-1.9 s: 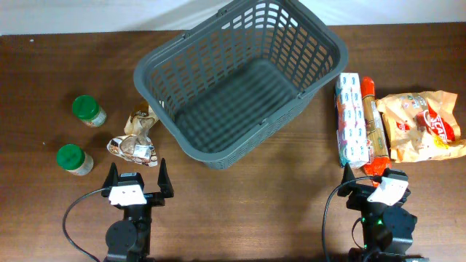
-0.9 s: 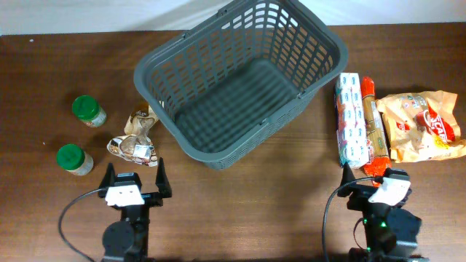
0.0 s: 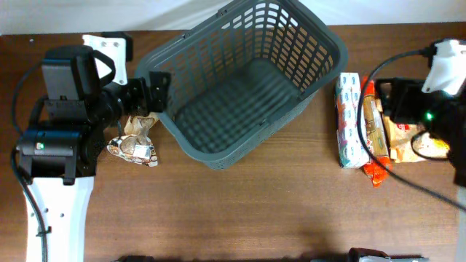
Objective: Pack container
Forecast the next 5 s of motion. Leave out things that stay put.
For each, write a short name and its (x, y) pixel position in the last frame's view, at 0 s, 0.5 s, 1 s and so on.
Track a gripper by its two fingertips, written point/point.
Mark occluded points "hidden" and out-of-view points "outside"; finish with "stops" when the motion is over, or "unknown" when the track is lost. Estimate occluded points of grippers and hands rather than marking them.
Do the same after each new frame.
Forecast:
grey plastic basket: (241, 83) (241, 83) (241, 83) (246, 76) (251, 70) (254, 67) stops
tan and red Nescafe bag: (422, 126) (422, 126) (422, 126) (422, 126) (422, 126) (422, 126) (422, 126) (418, 113) (407, 80) (397, 47) (362, 44)
left gripper: (167, 74)/(163, 110) (162, 75)/(150, 119) (232, 156)/(209, 181) (246, 159)/(223, 181) (244, 146)/(224, 167) (198, 112)/(189, 142) (138, 88)/(139, 129) (117, 76)/(121, 119) (123, 72)/(126, 114) (128, 68)/(131, 108) (130, 66)/(133, 106)
right gripper: (379, 81)/(386, 116) (379, 68)/(377, 95) (333, 49)/(334, 73) (326, 55)/(323, 82) (319, 61)/(314, 92) (349, 53)/(343, 83) (411, 49)/(403, 75) (421, 64)/(415, 88) (415, 45)/(410, 72) (409, 26)/(405, 56) (377, 24)/(379, 55)

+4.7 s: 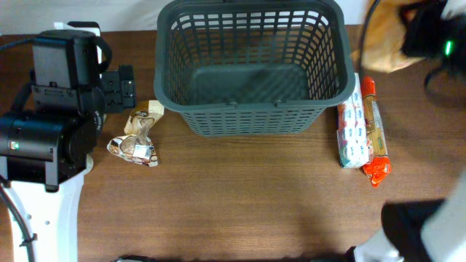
tan and red Nescafe bag: (393, 33) (341, 50) (290, 67) (257, 78) (256, 79) (256, 79) (256, 79) (256, 79) (256, 81) stops
orange spaghetti pack: (374, 131) hidden hidden hidden (374, 131) (375, 131) (382, 110) (378, 34) (257, 51) (245, 57) (248, 60)
right gripper: (406, 18)/(403, 49) (358, 28)/(363, 58) (309, 38)/(323, 67) (280, 44)/(299, 73) outside (376, 106)/(370, 130) (380, 99)/(376, 123) (376, 22)/(376, 47) (269, 42)/(272, 63) (340, 24)/(343, 52) (404, 29)/(405, 57)

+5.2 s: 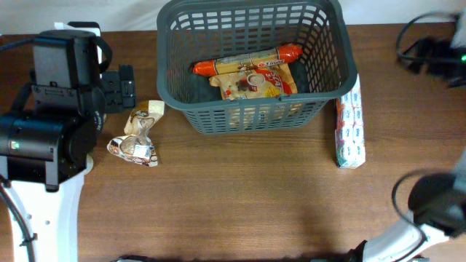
Kleenex tissue multipack: (349, 122) (349, 122) (389, 74) (305, 40) (237, 48) (246, 62) (252, 70) stops
crumpled brown and cream pouch: (137, 135) (137, 135) (137, 135) (137, 135) (137, 135) (137, 135) (137, 135) (137, 135) (137, 135) (136, 137) (131, 120)
left gripper: (130, 66)/(133, 106) (130, 66)/(133, 106) (130, 66)/(133, 106) (130, 66)/(133, 106) (130, 66)/(133, 106) (130, 66)/(133, 106) (130, 63)/(133, 103) (129, 56)/(133, 96) (130, 61)/(133, 94) (138, 94)/(138, 116) (140, 95)/(138, 114)
right gripper: (409, 48)/(408, 70) (363, 90)/(357, 109) (389, 59)/(385, 79) (321, 30)/(320, 52) (257, 38)/(259, 59) (257, 47)/(267, 66) (295, 54)/(308, 70) (389, 56)/(400, 69) (445, 58)/(455, 69) stops

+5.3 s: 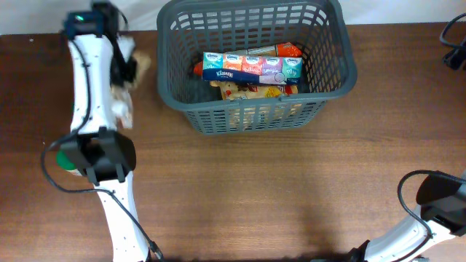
crumpled brown and cream pouch: (124, 90) (197, 89) (271, 87) (300, 87) stops
left gripper: (133, 63)/(131, 82) (199, 73)/(189, 89) (264, 83)/(246, 96) (226, 82)/(214, 97) (119, 72)/(122, 94) (102, 79)/(107, 101) (100, 86)/(105, 106) (96, 64)/(100, 86) (95, 7)/(95, 31) (233, 71)/(208, 82) (221, 55)/(200, 72)

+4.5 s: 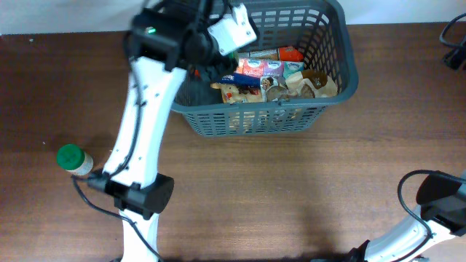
green-lidded jar: (75, 159) (75, 159) (75, 159) (75, 159) (75, 159) (78, 159) hidden hidden hidden (202, 88) (202, 88)
left gripper: (233, 71)/(208, 82) (221, 55)/(200, 72) (195, 58)/(181, 80) (149, 91)/(145, 114) (103, 124)/(108, 147) (88, 137)/(97, 158) (81, 42)/(85, 63) (234, 52)/(210, 68) (221, 97)/(198, 104) (226, 68)/(202, 80) (61, 12)/(74, 44)

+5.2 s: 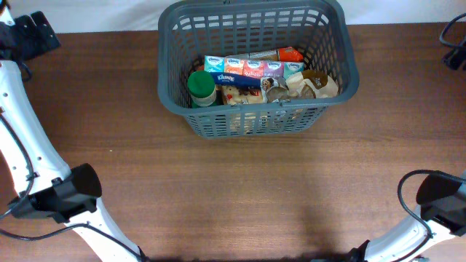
left gripper: (42, 12)/(59, 46) (45, 15)/(63, 47) (45, 15)/(63, 47) (45, 15)/(63, 47) (46, 16)/(64, 48) (48, 16)/(65, 49) (62, 48)/(86, 73) (86, 102)/(121, 113) (110, 156)/(155, 154) (116, 166)/(165, 162) (116, 166)/(165, 162)
right gripper: (444, 58)/(455, 69) (320, 67)/(325, 33) (331, 118)/(362, 101) (339, 158)/(391, 156) (336, 160)/(385, 157) (332, 161)/(379, 159) stops

